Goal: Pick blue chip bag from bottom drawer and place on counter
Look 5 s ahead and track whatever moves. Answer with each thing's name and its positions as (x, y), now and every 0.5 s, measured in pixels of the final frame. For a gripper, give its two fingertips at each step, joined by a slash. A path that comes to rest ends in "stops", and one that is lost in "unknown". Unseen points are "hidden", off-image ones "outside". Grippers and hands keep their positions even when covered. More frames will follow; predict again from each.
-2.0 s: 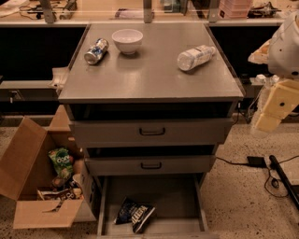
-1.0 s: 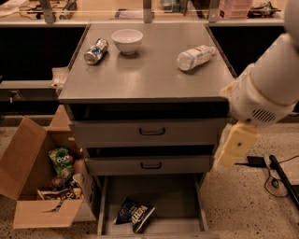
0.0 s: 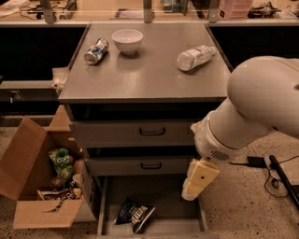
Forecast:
robot gripper with yellow fingers: (188, 197)/(192, 127) (182, 203)/(188, 139) (169, 211)/(177, 155) (158, 219)/(167, 168) (151, 226)/(160, 179) (143, 233)/(152, 190) (139, 235)/(149, 194) (132, 228)/(141, 192) (127, 225)/(137, 193) (130, 228)/(141, 197) (131, 227)/(143, 197)

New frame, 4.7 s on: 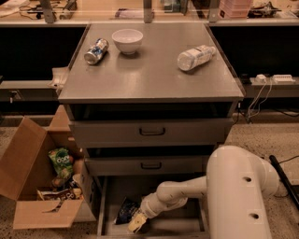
blue chip bag: (134, 215) (134, 215) (134, 215) (133, 215) (133, 215) (131, 213) (130, 212) (129, 211) (132, 210) (138, 210) (140, 206)
robot gripper with yellow fingers: (131, 229)/(142, 198) (132, 226)/(143, 197) (130, 223)/(142, 196) (130, 223)/(141, 197) (129, 223)/(140, 199) (132, 218)/(138, 205) (134, 215)/(137, 207) (135, 213)/(138, 206) (139, 214)/(142, 205) (145, 214)/(149, 205) (149, 212)/(152, 200)

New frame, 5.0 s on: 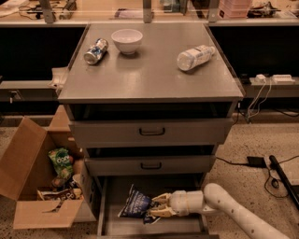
blue chip bag: (140, 206) (141, 198) (142, 189) (142, 177) (142, 165) (141, 155) (141, 130) (140, 96) (140, 75) (140, 61) (141, 54)
robot gripper with yellow fingers: (149, 212)/(152, 200) (152, 205)/(153, 191) (154, 195)/(155, 180) (156, 184)/(156, 169) (157, 172)/(156, 157) (156, 162)/(155, 146) (157, 139)/(158, 122) (156, 107)/(159, 89) (154, 86)/(158, 70) (154, 71)/(159, 57) (153, 64)/(159, 51)

